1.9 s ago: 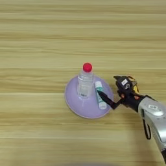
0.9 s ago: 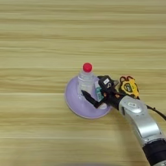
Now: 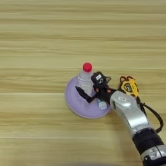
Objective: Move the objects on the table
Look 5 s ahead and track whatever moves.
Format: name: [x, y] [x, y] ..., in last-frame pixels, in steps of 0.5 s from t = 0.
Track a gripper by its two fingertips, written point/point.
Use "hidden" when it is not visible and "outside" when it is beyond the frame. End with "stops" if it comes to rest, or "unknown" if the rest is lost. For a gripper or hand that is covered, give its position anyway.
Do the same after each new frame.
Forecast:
clear plastic bottle with red cap: [86, 81] [86, 81] [85, 81] [87, 79] [90, 75] [98, 70] [114, 65] [130, 59] [147, 60] [152, 71] [151, 78]
black two-finger gripper: [75, 86]/[92, 73] [73, 85]/[89, 73] [76, 83]/[90, 74] [78, 80]/[92, 72] [81, 76]/[95, 69] [89, 70]/[104, 65] [106, 63]/[120, 59] [122, 56]/[136, 54] [139, 56]/[154, 56] [144, 68]/[159, 67] [143, 74]/[158, 73]

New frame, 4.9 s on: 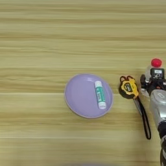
clear plastic bottle with red cap: [151, 78] [150, 78] [152, 80] [153, 80] stops
black two-finger gripper: [143, 74]/[158, 73] [142, 74]/[157, 73] [140, 73]/[160, 72] [139, 70]/[162, 70] [139, 69]/[162, 69] [141, 69]/[164, 70] [145, 69]/[165, 69] [150, 62]/[165, 63] [154, 52]/[165, 54] [156, 43]/[165, 45] [144, 40]/[165, 41]

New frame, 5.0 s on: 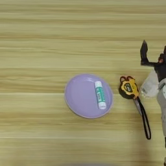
black two-finger gripper: [144, 40]/[165, 41] [136, 52]/[158, 51] [127, 64]/[150, 62] [118, 77]/[142, 72] [118, 80]/[140, 75] [117, 83]/[139, 78] [117, 87]/[138, 81] [118, 88]/[139, 82] [117, 89]/[137, 83] [116, 90]/[136, 84] [117, 90]/[136, 85]

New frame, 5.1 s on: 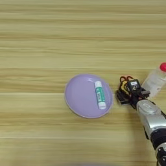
yellow and black tape measure: [129, 89] [129, 89] [129, 87] [124, 78] [108, 76] [89, 86] [85, 92] [83, 94] stops
black two-finger gripper: [117, 91]/[136, 85] [119, 91]/[136, 85] [119, 88]/[136, 83] [113, 79]/[131, 74] [98, 78]/[115, 71] [80, 91]/[95, 80] [77, 97]/[91, 86] [74, 101]/[88, 89] [74, 101]/[88, 89] [73, 102]/[90, 88] [73, 97]/[91, 81]

